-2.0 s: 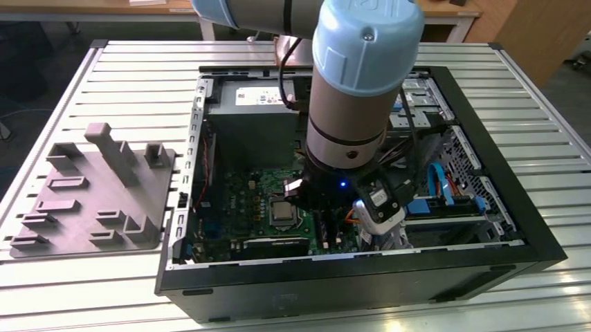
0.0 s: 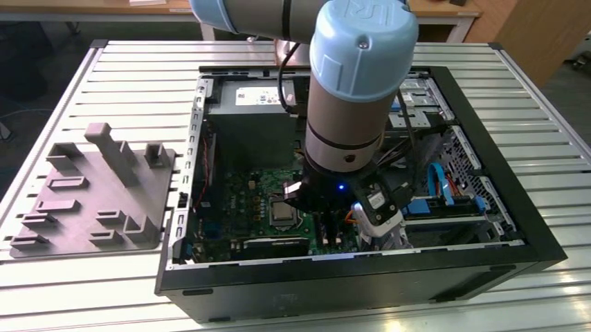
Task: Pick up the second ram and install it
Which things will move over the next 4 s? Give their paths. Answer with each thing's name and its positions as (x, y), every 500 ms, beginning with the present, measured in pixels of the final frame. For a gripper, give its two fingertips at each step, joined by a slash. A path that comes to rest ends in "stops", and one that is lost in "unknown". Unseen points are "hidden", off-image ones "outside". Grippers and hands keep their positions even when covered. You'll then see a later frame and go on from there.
gripper: (327, 222)/(326, 222) (327, 222)/(326, 222) (328, 218)/(327, 218) (328, 214)/(328, 214) (328, 214)/(328, 214) (327, 207)/(327, 207) (326, 199)/(325, 199) stops

